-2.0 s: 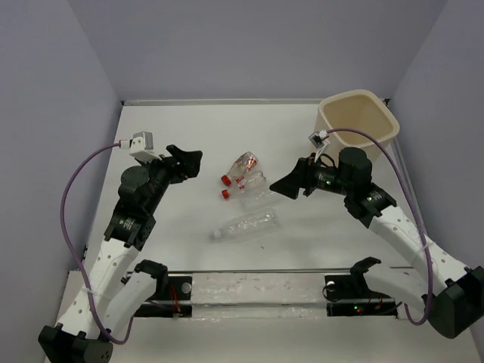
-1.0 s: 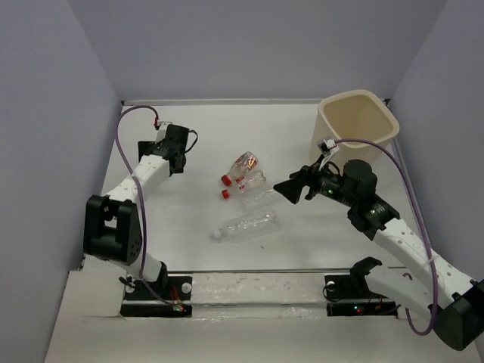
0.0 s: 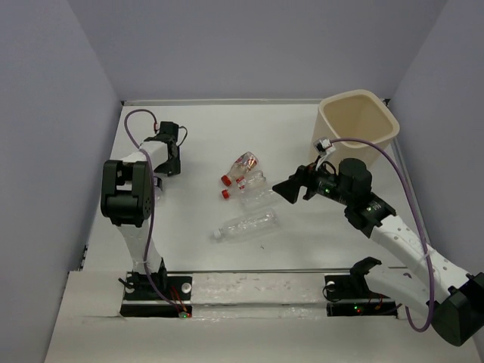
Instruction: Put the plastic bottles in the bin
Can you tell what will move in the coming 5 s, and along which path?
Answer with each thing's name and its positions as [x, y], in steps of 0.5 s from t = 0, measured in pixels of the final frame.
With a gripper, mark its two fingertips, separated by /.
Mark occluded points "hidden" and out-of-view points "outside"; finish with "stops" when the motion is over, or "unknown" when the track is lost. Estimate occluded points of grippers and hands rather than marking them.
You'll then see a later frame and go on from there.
small clear bottle with black cap: [157, 180] [160, 181] [197, 143] [287, 97] [342, 106] [357, 146] hidden hidden hidden hidden hidden
robot's left gripper: [145, 174]/[167, 175] [152, 177]/[163, 177] [192, 129]/[204, 127] [286, 74]/[298, 75] [346, 75]/[356, 76] [348, 89]/[371, 94] [267, 66]/[299, 76] [186, 164]/[215, 164] [148, 173]/[177, 165] [139, 174]/[167, 164] [138, 173]/[166, 163]
robot's right gripper: [272, 187]/[287, 178] [272, 187]/[287, 178] [276, 186]/[290, 177] [305, 190]/[305, 190] [308, 212]/[308, 212] [302, 215]/[305, 214] [280, 206]/[293, 202] [242, 229]/[252, 211] [232, 233]/[237, 207] [229, 240]/[230, 214] [227, 238]/[227, 221]

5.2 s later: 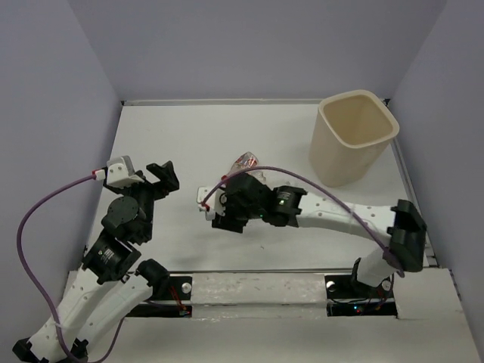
clear bottle with blue-topped cap: hidden [316, 126] [372, 104] [352, 133] hidden hidden hidden hidden hidden hidden hidden
clear bottle with white cap: [267, 195] [267, 195] [267, 195] [267, 195] [267, 195] [269, 191] [283, 163] [330, 116] [375, 83] [367, 109] [354, 136]
robot's left gripper: [143, 169]/[171, 161] [193, 166]/[218, 171] [238, 180]/[258, 194] [252, 193]/[269, 211] [247, 192]/[263, 210] [254, 200]/[262, 209] [269, 182]/[280, 191] [318, 113]/[332, 122] [360, 101]/[372, 109] [350, 110]/[370, 123] [325, 81]/[349, 94]
robot's right gripper: [223, 224]/[225, 205] [318, 83]/[343, 77] [370, 78]/[396, 87] [365, 88]/[390, 97] [337, 116]/[357, 119] [326, 137]/[342, 138] [311, 161]/[325, 158] [355, 156]/[376, 147] [359, 163]/[381, 155] [358, 164]/[380, 157] [342, 161]/[363, 157]

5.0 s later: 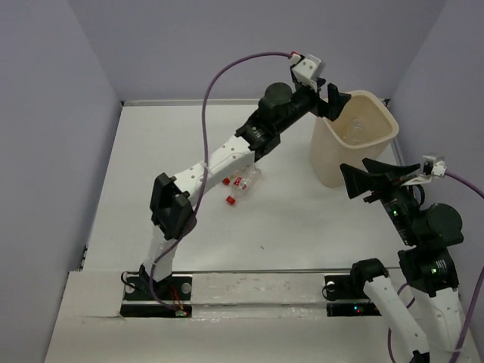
red-capped bottle with red label: [244, 185] [244, 185] [244, 185] [245, 184] [249, 184] [267, 168] [298, 116] [366, 104] hidden hidden [339, 127]
crumpled red-capped bottle: [239, 166] [239, 166] [239, 166] [239, 166] [240, 166] [241, 167] [242, 168] [240, 165] hidden hidden [251, 168]
robot's left gripper: [325, 81]/[349, 94] [213, 135]/[241, 138] [190, 166]/[218, 169] [191, 166]/[220, 170] [193, 168]/[221, 172] [192, 168]/[220, 172] [205, 171]/[231, 176] [225, 168]/[250, 173] [232, 168]/[254, 176] [237, 173]/[248, 177] [248, 173]/[259, 177]
robot's right gripper: [342, 161]/[363, 157] [270, 178]/[288, 177] [251, 182]/[269, 189] [243, 175]/[259, 183] [248, 173]/[258, 178] [264, 171]/[274, 175] [307, 104]/[323, 103] [374, 88]/[396, 95] [356, 91]/[386, 97] [307, 120]/[329, 117] [285, 146]/[302, 145]

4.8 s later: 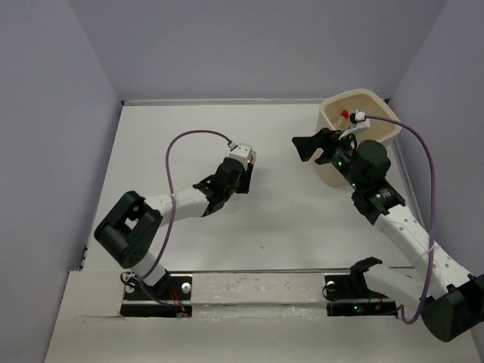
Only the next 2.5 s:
crumpled red-capped bottle: [247, 167] [259, 169] [262, 166] [325, 83] [364, 115] hidden
robot's left gripper: [238, 176]/[250, 179] [257, 176]/[267, 181] [256, 174]/[271, 184] [232, 165]/[251, 179] [203, 162]/[227, 171] [199, 163]/[225, 171]
robot's right gripper: [293, 138]/[312, 136] [262, 161]/[276, 160] [259, 158]/[263, 158] [329, 74]/[339, 73] [369, 96]/[391, 103] [375, 85]/[401, 93]

